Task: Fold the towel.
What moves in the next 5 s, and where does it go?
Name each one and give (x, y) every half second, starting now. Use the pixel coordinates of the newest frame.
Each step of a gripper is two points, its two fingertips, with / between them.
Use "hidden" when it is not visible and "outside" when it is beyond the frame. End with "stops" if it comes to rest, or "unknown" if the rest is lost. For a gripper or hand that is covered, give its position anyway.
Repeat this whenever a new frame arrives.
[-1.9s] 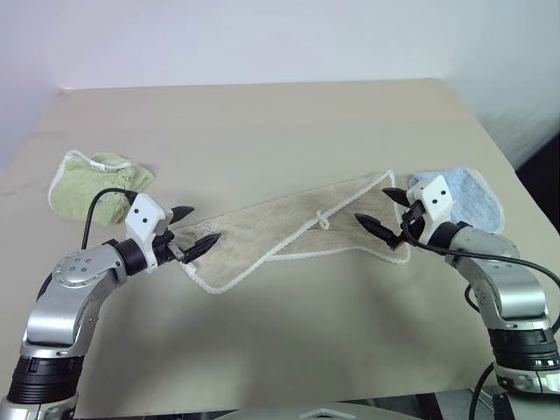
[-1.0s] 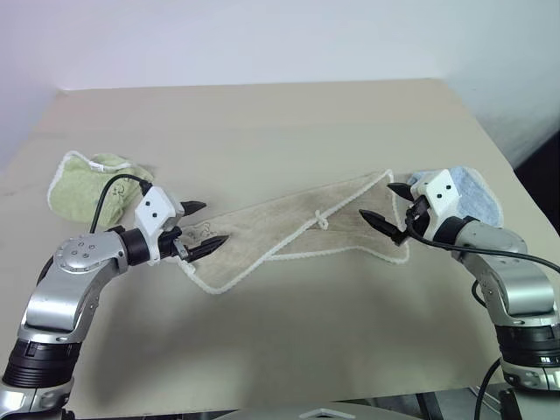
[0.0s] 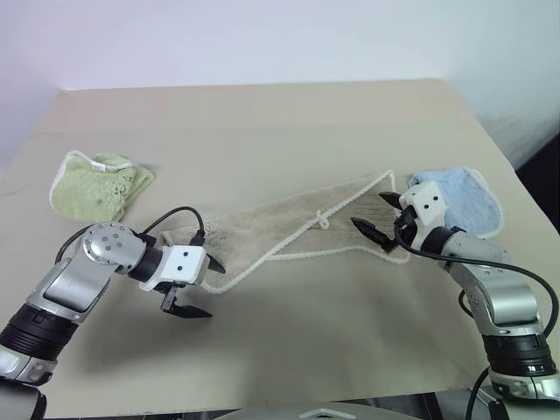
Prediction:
beige towel with white trim: (291, 228) (291, 228) (290, 228) (288, 229) (285, 229) (282, 230) (282, 227) (280, 184) (280, 141) (272, 193) (261, 203)
left gripper: (225, 272)/(213, 316) (228, 269)/(221, 296) (221, 280)/(220, 285) (212, 279)/(211, 285) (207, 281)/(206, 287) (202, 283)/(202, 290) (203, 276)/(204, 282) (172, 145)/(173, 149) (152, 123)/(154, 128) (142, 191)/(143, 195) (151, 188)/(152, 192)
right gripper: (378, 193)/(351, 218) (379, 197)/(351, 222) (386, 189)/(358, 215) (402, 163)/(377, 195) (386, 163)/(374, 193) (369, 163)/(371, 192) (374, 171)/(377, 178) (396, 137)/(398, 142) (418, 132)/(419, 138) (407, 209)/(403, 217) (381, 184)/(380, 190)

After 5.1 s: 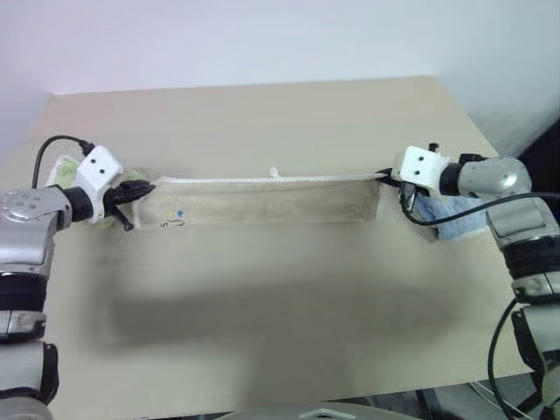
beige towel with white trim: (258, 201) (262, 201) (262, 199) (262, 199) (262, 199) (262, 199) (272, 198) (307, 198) (276, 202) stops
left gripper: (154, 184)/(155, 187) (156, 177)/(167, 187) (141, 163)/(172, 191) (167, 156)/(193, 185) (201, 171)/(220, 203) (205, 174)/(223, 207) (207, 174)/(225, 207) (208, 174)/(228, 206) (213, 172)/(234, 204) (214, 178)/(237, 209) (209, 179)/(233, 209)
right gripper: (375, 172)/(375, 178) (376, 169)/(374, 182) (395, 151)/(383, 186) (393, 188)/(373, 206) (349, 206)/(356, 218) (350, 197)/(361, 219) (375, 201)/(379, 208) (401, 187)/(403, 194) (304, 207)/(307, 212) (300, 206)/(299, 213) (312, 187)/(297, 202)

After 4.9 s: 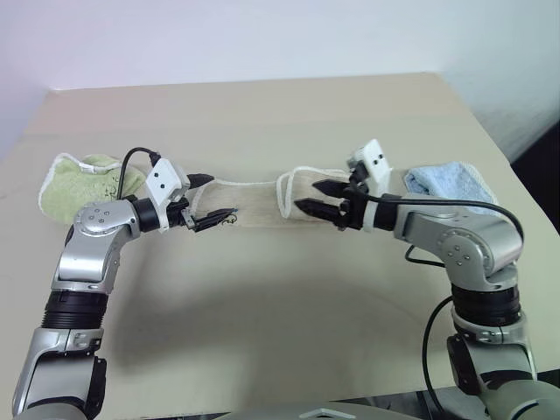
beige towel with white trim: (274, 201) (274, 201) (274, 201) (276, 202) (268, 198) (256, 194) (245, 189) (274, 198) (281, 201) (280, 201) (275, 204)
left gripper: (214, 178)/(237, 209) (190, 186)/(217, 208) (187, 217)/(217, 224) (222, 217)/(226, 224) (217, 196)/(215, 203) (200, 173)/(200, 179) (183, 149)/(185, 154) (276, 195)/(281, 204) (287, 199)/(303, 219) (249, 167)/(268, 180) (270, 202)/(273, 207)
right gripper: (312, 185)/(294, 202) (313, 196)/(307, 202) (320, 177)/(316, 183) (327, 160)/(324, 166) (337, 160)/(333, 166) (346, 165)/(342, 170) (355, 169)/(351, 174) (362, 169)/(358, 174) (364, 171)/(360, 176) (325, 180)/(322, 184) (290, 207)/(286, 211)

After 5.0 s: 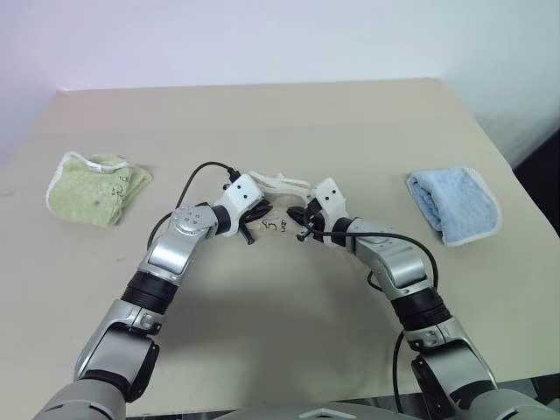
beige towel with white trim: (275, 204) (271, 204) (272, 204) (266, 205) (257, 206) (265, 197) (390, 163) (465, 165) (464, 187) stops
left gripper: (270, 202)/(273, 207) (247, 169)/(250, 173) (225, 187)/(230, 190) (224, 188)/(228, 192) (224, 188)/(228, 193) (224, 188)/(228, 193) (230, 189)/(233, 194) (241, 191)/(244, 195) (248, 193)/(252, 197) (240, 186)/(243, 190) (220, 196)/(225, 200)
right gripper: (290, 207)/(286, 211) (313, 184)/(311, 187) (301, 196)/(306, 204) (282, 199)/(287, 207) (268, 204)/(272, 209) (279, 195)/(283, 200) (402, 158)/(405, 163) (472, 162)/(475, 168) (482, 182)/(488, 202) (481, 153)/(488, 187) (386, 163)/(371, 188)

